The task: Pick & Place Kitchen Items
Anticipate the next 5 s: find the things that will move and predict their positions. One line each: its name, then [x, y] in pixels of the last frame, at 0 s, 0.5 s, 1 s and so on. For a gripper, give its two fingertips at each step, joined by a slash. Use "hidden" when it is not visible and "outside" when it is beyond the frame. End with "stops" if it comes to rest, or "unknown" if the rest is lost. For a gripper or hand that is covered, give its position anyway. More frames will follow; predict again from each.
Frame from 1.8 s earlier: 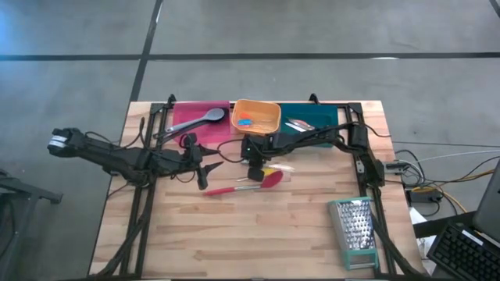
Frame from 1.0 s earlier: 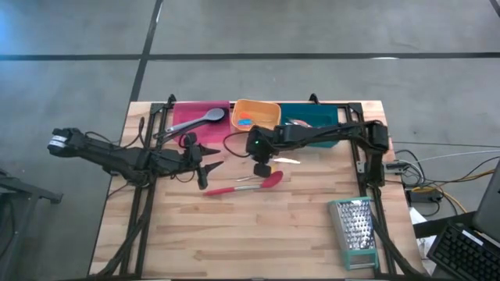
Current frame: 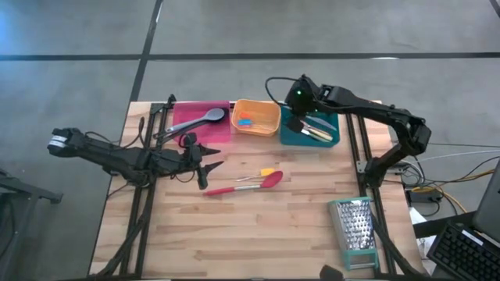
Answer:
silver table knife: [312, 119] [312, 123] [311, 127] stops
robot's left gripper: [220, 150]/[223, 160] [220, 150]/[223, 160] [219, 151]/[222, 161] [220, 151]/[223, 161] [219, 151]/[223, 161] [219, 151]/[222, 161] [219, 154]/[222, 163] [224, 160]/[227, 169] [240, 162]/[242, 172] [235, 180]/[237, 189] [231, 185]/[232, 194]
robot's right gripper: [291, 110]/[291, 109] [289, 115]/[290, 115] [292, 121]/[292, 120] [294, 125]/[295, 124] [292, 124]/[295, 120] [293, 120]/[297, 115] [297, 119]/[299, 116] [297, 130]/[297, 130] [295, 139]/[295, 139] stops

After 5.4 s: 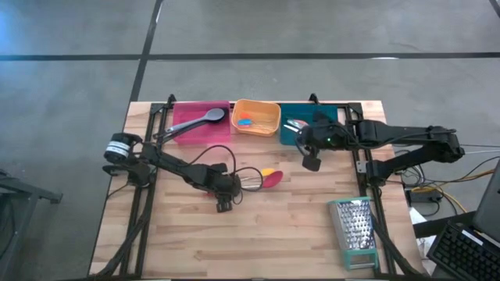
red serving spoon: [248, 186] [248, 187] [244, 184] [235, 161] [216, 138] [201, 121] [197, 118] [196, 120] [197, 122] stops
robot's left gripper: [229, 186]/[231, 195] [230, 190]/[230, 194] [226, 187]/[226, 190] [217, 164]/[217, 168] [198, 144]/[199, 147] [181, 125]/[183, 128] [178, 118]/[179, 122] [177, 119]/[177, 122] [177, 118]/[177, 121] [178, 117]/[178, 123] [181, 126]/[182, 136]

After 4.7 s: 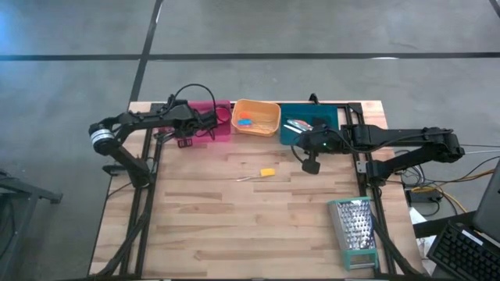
robot's left gripper: [177, 116]/[179, 125] [181, 130]/[183, 139] [192, 135]/[196, 143] [210, 149]/[213, 159] [218, 152]/[221, 163] stops
robot's right gripper: [297, 145]/[297, 145] [297, 145]/[297, 145] [297, 145]/[297, 145] [295, 151]/[295, 151] [285, 167]/[285, 167] [274, 174]/[271, 167] [269, 175]/[267, 165] [271, 175]/[268, 166] [268, 179]/[266, 172] [269, 177]/[269, 176] [268, 171]/[268, 171]

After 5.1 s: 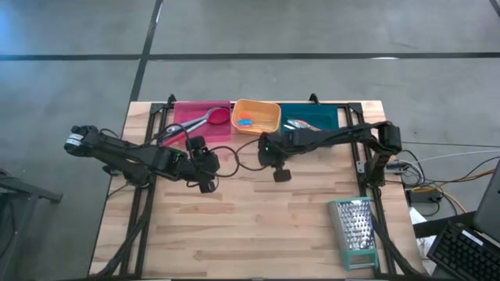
yellow silicone brush: [260, 164] [262, 129] [263, 125] stops
robot's left gripper: [216, 155]/[219, 166] [216, 155]/[219, 166] [216, 155]/[219, 166] [217, 155]/[219, 166] [217, 155]/[219, 166] [217, 155]/[219, 166] [217, 155]/[219, 166] [217, 155]/[220, 165] [232, 166]/[233, 175] [227, 187]/[227, 187] [211, 181]/[211, 182]
robot's right gripper: [268, 165]/[268, 165] [262, 127]/[262, 127] [270, 111]/[270, 111] [270, 118]/[270, 118] [271, 125]/[271, 125] [271, 126]/[271, 126] [270, 128]/[272, 122] [270, 120]/[273, 113] [271, 148]/[271, 147] [280, 173]/[280, 173] [289, 164]/[289, 164]

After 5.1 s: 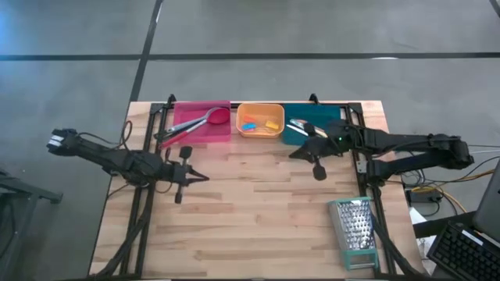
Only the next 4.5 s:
robot's left gripper: [209, 179]/[209, 179] [197, 175]/[197, 175] [199, 180]/[199, 180] [200, 183]/[200, 183] [195, 177]/[195, 178] [196, 172]/[196, 172] [197, 162]/[197, 163] stops
robot's right gripper: [289, 159]/[289, 159] [304, 156]/[304, 156] [309, 151]/[309, 151] [310, 154]/[310, 154] [314, 160]/[314, 160] [317, 160]/[317, 160] [317, 159]/[317, 159] [316, 164]/[316, 164] stops

